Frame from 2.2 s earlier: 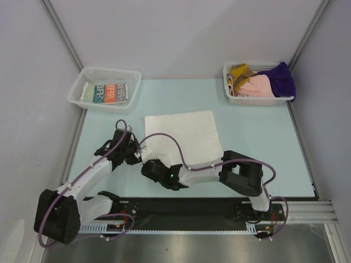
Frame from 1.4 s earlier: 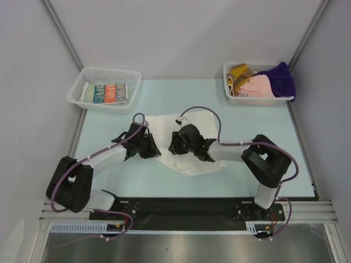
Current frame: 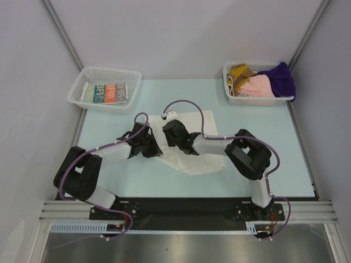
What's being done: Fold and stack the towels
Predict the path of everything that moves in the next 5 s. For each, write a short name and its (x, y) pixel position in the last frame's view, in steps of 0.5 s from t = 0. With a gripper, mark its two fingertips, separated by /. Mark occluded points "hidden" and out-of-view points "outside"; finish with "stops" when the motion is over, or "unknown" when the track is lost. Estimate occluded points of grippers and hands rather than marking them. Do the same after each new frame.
robot's left gripper: (160, 154)/(162, 153) (160, 154)/(162, 153) (160, 154)/(162, 153) (160, 154)/(162, 153) (159, 154)/(162, 152) (150, 137)/(156, 134) (146, 142)/(152, 139) (145, 140)/(152, 137) (144, 132)/(151, 129) stops
robot's right gripper: (168, 138)/(171, 137) (172, 143)/(177, 140) (171, 149)/(176, 146) (169, 147)/(173, 144) (170, 146)/(170, 146) (160, 154)/(160, 154) (147, 177)/(147, 177) (143, 175)/(148, 172) (167, 142)/(171, 141) (168, 150)/(172, 148) (168, 150)/(168, 150)

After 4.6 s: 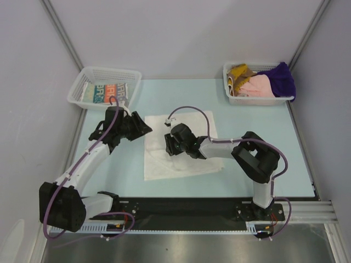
robot's left gripper: (145, 133)/(151, 130) (145, 133)/(151, 130) (144, 133)/(151, 130) (143, 134)/(149, 130) (141, 136)/(148, 132) (141, 140)/(148, 135) (139, 148)/(145, 145) (136, 167)/(143, 163) (138, 173)/(144, 170) (141, 174)/(146, 171) (142, 174)/(147, 171)
robot's right gripper: (167, 150)/(171, 148) (167, 150)/(167, 150) (155, 149)/(155, 149) (148, 159)/(148, 159) (144, 172)/(144, 172) (139, 178)/(142, 176) (176, 150)/(180, 149) (220, 160)/(224, 161) (220, 163)/(223, 164) stops

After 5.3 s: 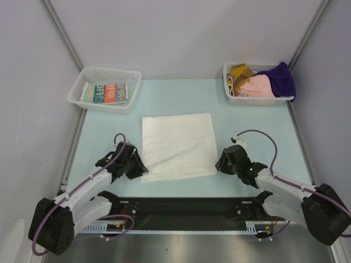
robot's left gripper: (142, 174)/(147, 171) (145, 172)/(145, 172) (143, 170)/(148, 167) (145, 170)/(145, 170) (147, 170)/(149, 169) (145, 168)/(151, 165) (143, 172)/(147, 170) (144, 174)/(148, 172) (147, 170)/(147, 170) (147, 164)/(147, 164) (145, 169)/(145, 169)
robot's right gripper: (216, 165)/(220, 166) (217, 165)/(217, 165) (215, 158)/(215, 158) (217, 158)/(217, 158) (217, 156)/(217, 156) (217, 151)/(217, 151) stops

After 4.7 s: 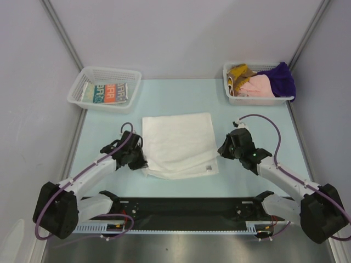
robot's left gripper: (146, 166)/(146, 166) (145, 169)/(145, 169) (147, 160)/(147, 160) (145, 168)/(145, 168) (139, 168)/(139, 168) (138, 167)/(138, 167) (137, 160)/(137, 160) (136, 153)/(136, 153) (138, 168)/(138, 168) (136, 172)/(143, 168) (137, 145)/(146, 141)
robot's right gripper: (219, 150)/(219, 150) (219, 152)/(219, 152) (219, 152)/(219, 152) (219, 151)/(219, 151) (216, 154)/(216, 154) (219, 154)/(219, 154) (221, 149)/(221, 149) (222, 149)/(222, 149) (219, 169)/(219, 169) (215, 171)/(222, 172) (212, 134)/(220, 136)

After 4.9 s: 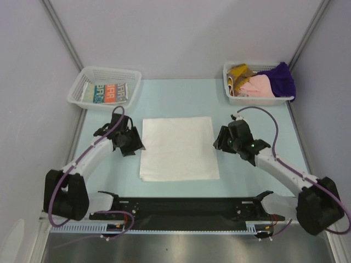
white towel: (179, 150) (179, 150) (179, 150) (179, 150) (179, 150) (179, 150) (179, 149) (179, 147) (182, 137) (183, 132) (182, 136)
robot's left gripper: (135, 153)/(144, 149) (141, 119)/(150, 117) (138, 119)/(147, 117) (136, 120)/(145, 118) (139, 121)/(145, 120) (139, 122)/(146, 121) (139, 123)/(146, 122) (145, 120)/(145, 120) (152, 107)/(152, 107) (154, 101)/(154, 101) (149, 113)/(149, 113)
robot's right gripper: (214, 144)/(222, 146) (206, 115)/(213, 116) (207, 114)/(214, 115) (210, 119)/(217, 120) (209, 119)/(216, 119) (210, 120)/(215, 120) (211, 119)/(214, 119) (212, 117)/(212, 117) (217, 107)/(217, 107) (219, 102)/(219, 102) (220, 114)/(220, 114)

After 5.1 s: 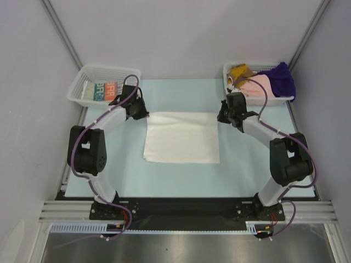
robot's left gripper: (148, 116)/(148, 116) (148, 126)/(148, 126) (140, 132)/(149, 129) (142, 133)/(151, 128) (147, 142)/(154, 137) (148, 144)/(154, 140) (151, 144)/(152, 143) stops
robot's right gripper: (219, 117)/(219, 117) (219, 127)/(219, 127) (218, 130)/(218, 130) (217, 131)/(220, 132) (218, 131)/(224, 132) (206, 121)/(209, 122) (175, 137)/(175, 137) (199, 142)/(199, 142) (182, 119)/(182, 119) (180, 133)/(180, 133) (216, 135)/(216, 135)

